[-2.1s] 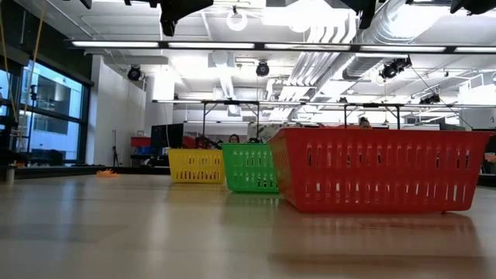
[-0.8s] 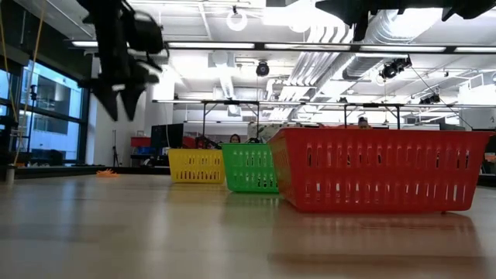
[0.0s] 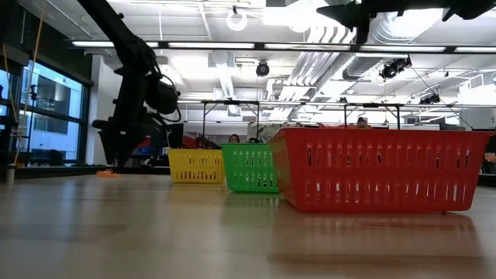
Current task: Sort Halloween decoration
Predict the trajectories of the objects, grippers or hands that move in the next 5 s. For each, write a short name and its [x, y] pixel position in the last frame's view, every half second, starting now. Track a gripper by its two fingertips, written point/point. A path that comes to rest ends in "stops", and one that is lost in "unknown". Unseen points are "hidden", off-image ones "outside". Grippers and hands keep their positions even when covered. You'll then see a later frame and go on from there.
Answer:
orange toy spider: [109, 173] [110, 173] [111, 173] hidden hidden hidden hidden hidden hidden hidden [343, 16]
robot's left gripper: [110, 162]/[119, 165] [118, 162]/[127, 165] [111, 172]/[119, 175] [114, 175]/[116, 175] [126, 161]/[126, 161] [199, 95]/[199, 95] outside outside outside outside [346, 7]/[346, 7]
robot's right gripper: outside/[316, 10] outside/[317, 11] outside/[317, 11] outside/[317, 11] outside/[317, 11] outside/[317, 11] outside/[316, 3] outside outside outside outside

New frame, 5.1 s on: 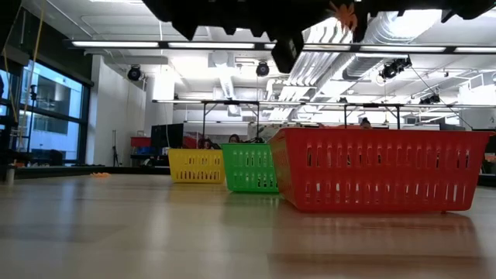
orange toy spider: [343, 16] [349, 90] [352, 121] hidden hidden hidden hidden hidden hidden hidden hidden
robot's left gripper: [353, 4]/[353, 4] [363, 72]/[363, 72] [363, 100]/[364, 100] [339, 60]/[344, 45] outside outside [206, 11]/outside [206, 14]/outside outside [181, 12]/outside [181, 15]/outside
robot's right gripper: outside/[315, 7] [316, 13]/[316, 33] [316, 13]/[316, 33] [315, 12]/[316, 32] [315, 6]/[315, 26] [315, 8]/[315, 27] [315, 6]/[315, 26] [315, 7]/[316, 28] [314, 18]/[318, 38] [360, 108]/[377, 112] [369, 167]/[388, 170]

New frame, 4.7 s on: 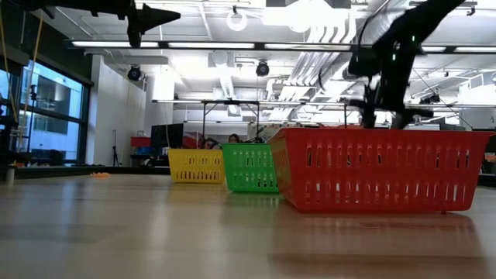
robot's right gripper: [368, 141]/[386, 144] [369, 174]/[388, 177] [373, 177]/[375, 177] [368, 149]/[368, 149] [375, 127]/[375, 127] [405, 169]/[406, 169] [386, 158]/[399, 162] [390, 163]/[402, 167] [380, 175]/[391, 179] [383, 177]/[389, 179] [383, 173]/[383, 173]

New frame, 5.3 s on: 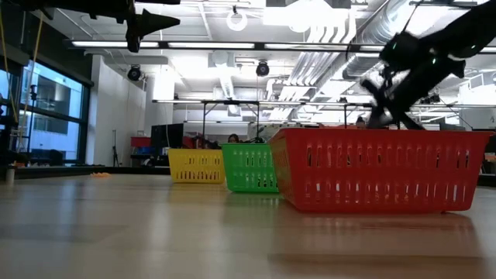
orange toy spider: hidden hidden [308, 2] [308, 2] [308, 2] [308, 2] hidden hidden hidden [333, 74] [346, 138]
robot's left gripper: [180, 22]/[181, 5] [180, 20]/[181, 3] [181, 14]/outside [181, 8]/outside outside outside outside outside outside outside outside
robot's right gripper: [360, 136]/[360, 136] [333, 5]/[333, 5] outside outside outside outside outside outside outside [318, 45]/[318, 45] [326, 157]/[326, 157]

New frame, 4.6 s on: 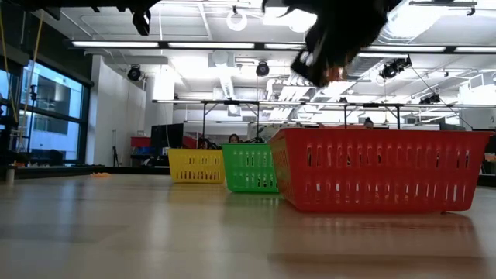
orange toy spider: [333, 74] [349, 153] hidden hidden hidden hidden hidden hidden hidden hidden hidden
robot's left gripper: outside outside outside outside [178, 7]/[178, 7] [180, 12]/[180, 12] [180, 13]/[180, 13] [180, 13]/[180, 13] [180, 13]/[180, 13] [180, 50]/[181, 47] [116, 140]/[132, 137]
robot's right gripper: [319, 67]/[319, 67] [327, 166]/[327, 166] [324, 165]/[322, 167] [341, 99]/[324, 123] [407, 112]/[397, 117] [327, 42]/[330, 60] outside/[312, 9] outside outside [313, 1]/[313, 1] [312, 9]/[312, 9]

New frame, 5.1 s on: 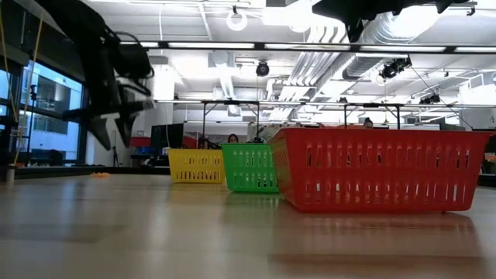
robot's left gripper: [110, 147]/[127, 146] [93, 170]/[110, 173] [96, 177]/[107, 180] [109, 172]/[110, 172] [175, 95]/[175, 95] outside outside outside outside outside [242, 5]/[242, 5]
robot's right gripper: [312, 11]/[312, 11] [313, 12]/[313, 12] [313, 10]/[313, 10] [314, 14]/[314, 14] [313, 18]/[313, 18] outside outside outside outside stops

